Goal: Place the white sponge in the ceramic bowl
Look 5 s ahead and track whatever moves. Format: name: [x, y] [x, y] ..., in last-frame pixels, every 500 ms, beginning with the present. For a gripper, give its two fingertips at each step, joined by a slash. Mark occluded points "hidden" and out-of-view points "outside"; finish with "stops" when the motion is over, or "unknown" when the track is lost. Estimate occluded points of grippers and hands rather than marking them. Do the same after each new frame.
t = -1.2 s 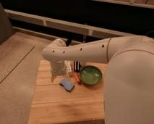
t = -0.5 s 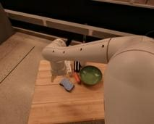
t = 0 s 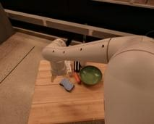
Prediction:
robot's right gripper: [53, 81]/[68, 80] [53, 81]/[68, 80] [53, 81]/[68, 78] [48, 79]/[61, 72] [52, 81]/[63, 74] [53, 82]/[64, 75] [55, 83]/[64, 74] [58, 85]/[67, 76] [62, 85]/[71, 77] [61, 84]/[70, 77] [59, 87]/[67, 79]

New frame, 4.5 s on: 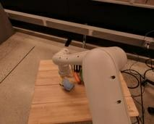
blue-grey sponge: [67, 85] [67, 85] [67, 86] [67, 85] [68, 81] [70, 77] [81, 78] [89, 78] [91, 78] [90, 78] hidden
robot's right gripper: [61, 84]/[70, 77] [59, 87]/[67, 79] [60, 89]/[69, 81] [63, 88]/[67, 84] [64, 83]/[65, 83] [69, 77]/[70, 76] [80, 77]/[81, 77] [89, 77]/[90, 76] [90, 77]/[91, 76] [90, 78]/[91, 77] [92, 74]/[93, 73]

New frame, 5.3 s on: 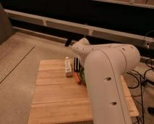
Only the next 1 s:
robot's right gripper: [91, 74]/[94, 73] [87, 76]/[98, 71] [86, 77]/[99, 70]

